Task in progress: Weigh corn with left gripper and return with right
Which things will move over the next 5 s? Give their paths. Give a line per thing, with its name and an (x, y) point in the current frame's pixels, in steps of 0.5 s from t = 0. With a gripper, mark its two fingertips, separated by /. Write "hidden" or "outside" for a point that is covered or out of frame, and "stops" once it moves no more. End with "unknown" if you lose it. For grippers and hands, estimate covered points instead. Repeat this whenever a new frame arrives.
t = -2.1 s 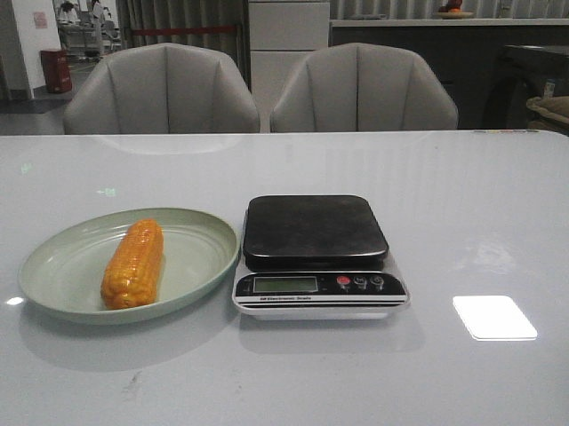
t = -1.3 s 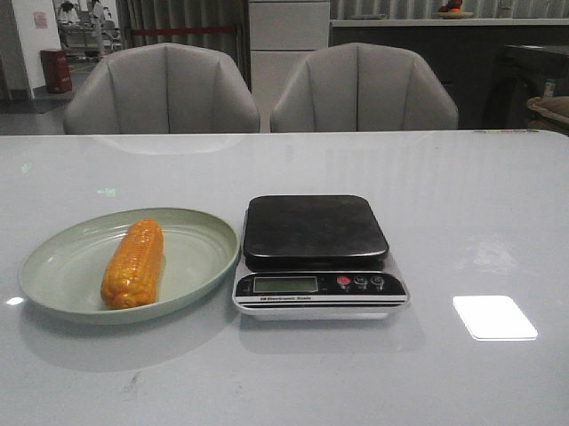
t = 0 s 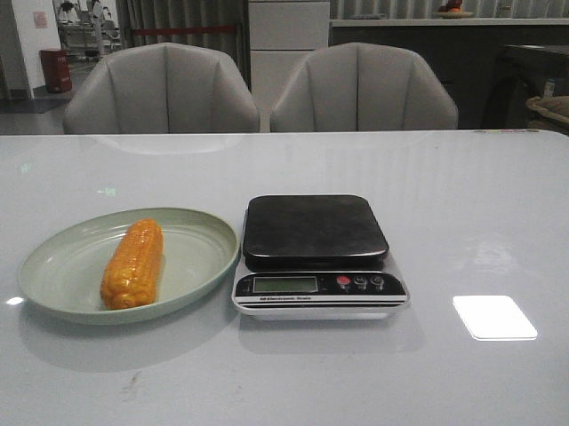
orange corn cob: (133, 264) (133, 264) (133, 264) (133, 264) (149, 254) (218, 207) (277, 177) (301, 204) (315, 218) stops
robot's left gripper: outside outside outside/(49, 144) (99, 234)/(160, 234) (126, 285)/(178, 285) (180, 228)/(210, 227) (289, 204)/(319, 201) (305, 231)/(357, 226) (281, 159)/(337, 157) (175, 85)/(237, 84) outside

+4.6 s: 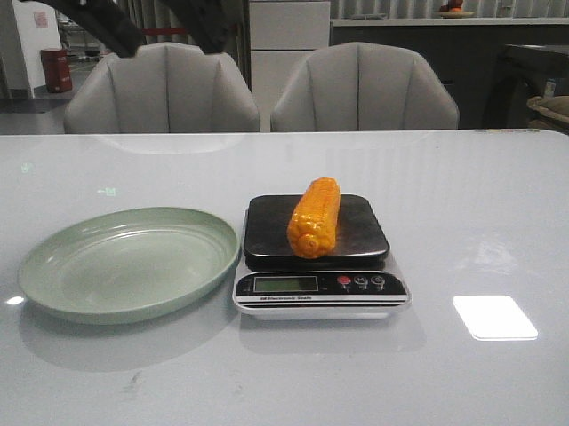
robot's left gripper: (152, 64)/(216, 61) outside outside outside stops
robot's right gripper: outside outside outside outside outside outside outside outside (362, 65)/(437, 89) (265, 138)/(333, 157) (284, 206)/(351, 214)

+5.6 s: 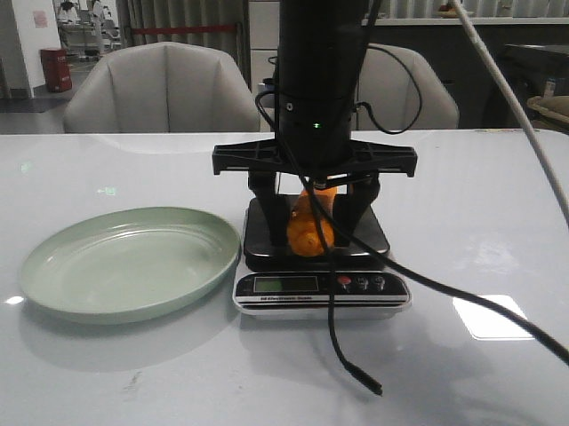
orange corn cob: (312, 218) (188, 182) (129, 253) (128, 265) stops
robot's right gripper: (281, 258)/(332, 261) (156, 218)/(211, 227) (91, 290)/(151, 295) (107, 253)/(172, 260) (213, 133)/(272, 135) (343, 122)/(400, 127) (541, 82)/outside outside outside stops

